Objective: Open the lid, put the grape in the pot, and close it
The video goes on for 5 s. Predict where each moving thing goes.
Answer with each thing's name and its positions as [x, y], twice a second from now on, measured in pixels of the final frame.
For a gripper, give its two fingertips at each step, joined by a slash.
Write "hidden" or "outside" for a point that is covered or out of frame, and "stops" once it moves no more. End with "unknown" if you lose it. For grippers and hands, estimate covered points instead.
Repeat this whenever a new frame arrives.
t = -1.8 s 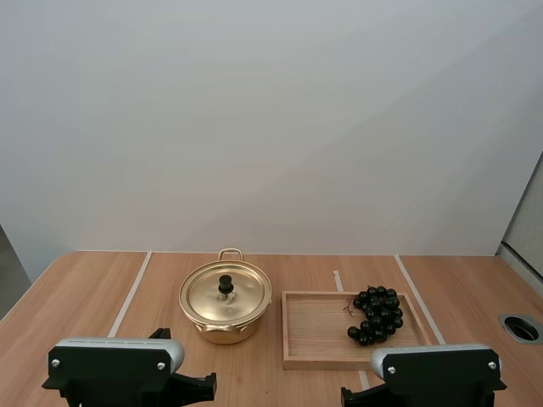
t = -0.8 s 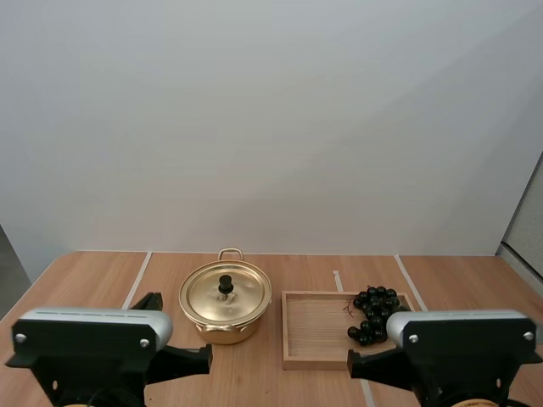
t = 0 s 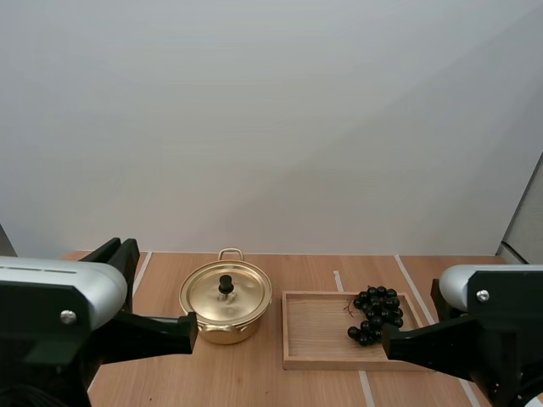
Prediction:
gold pot lid with black knob: [225, 293] [225, 293] [225, 293] [225, 293] [225, 293] [224, 286] [221, 266] [208, 214] [200, 185] [201, 189] [194, 134]
bunch of dark grapes: [377, 315] [377, 315] [377, 315] [377, 315] [377, 315] [377, 315] [377, 315] [377, 315] [377, 315] [379, 316] [381, 268]
robot's left gripper: [116, 251]/[125, 251] [94, 265]/[168, 276] [186, 247]/[225, 271] [207, 263]/[236, 280] [213, 265]/[239, 284] [214, 272]/[236, 289] [222, 265]/[232, 272] [207, 185]/[220, 196] [192, 164]/[209, 179] [193, 167]/[209, 182] [190, 150]/[207, 164]
robot's right gripper: [440, 289]/[444, 290] [406, 294]/[477, 296] [395, 291]/[461, 292] [395, 293]/[460, 294] [395, 296]/[460, 297] [395, 297]/[460, 299] [400, 295]/[465, 299] [365, 279]/[414, 282] [364, 299]/[406, 307] [361, 316]/[398, 320] [374, 299]/[396, 302]

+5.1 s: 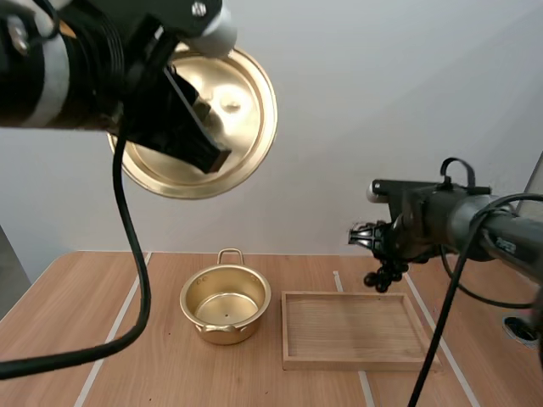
gold pot lid with black knob: [193, 120] hidden hidden hidden hidden [73, 0] [158, 148] [214, 254] [223, 285] [224, 292] [225, 293]
bunch of dark grapes: [382, 256] [296, 268] [210, 281] [226, 285] [225, 304] [225, 304] [225, 304] [225, 304] [225, 304] hidden hidden
robot's left gripper: [181, 103]/[201, 119] outside outside outside outside outside [184, 117]/[200, 130] [214, 250]/[223, 260] [225, 274]/[234, 283] [222, 269]/[245, 293] [189, 206]/[190, 208]
robot's right gripper: [375, 287]/[398, 290] [291, 203]/[312, 192] [207, 281]/[222, 266] [224, 284]/[237, 269] [220, 281]/[248, 256] [274, 229]/[274, 228] [360, 224]/[361, 224] [399, 268]/[399, 268] [424, 270]/[424, 270] [422, 252]/[422, 252] [408, 198]/[408, 198]

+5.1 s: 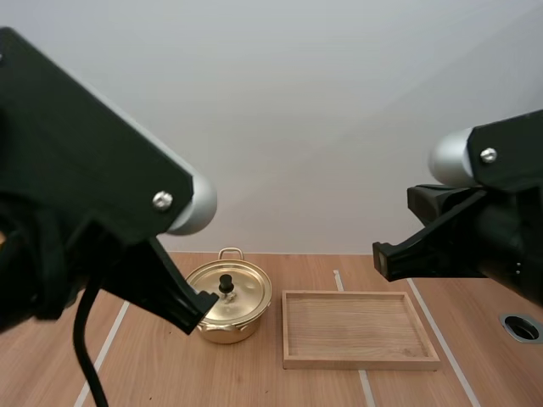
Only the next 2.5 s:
robot's left gripper: [177, 203]/[178, 203] [65, 236]/[65, 236] [136, 298]/[136, 298] [152, 341]/[152, 341] [147, 343]/[147, 343] [147, 343]/[147, 343]
robot's right gripper: [413, 196]/[413, 196] [455, 210]/[455, 210] [393, 321]/[393, 321] [399, 358]/[399, 358] stops

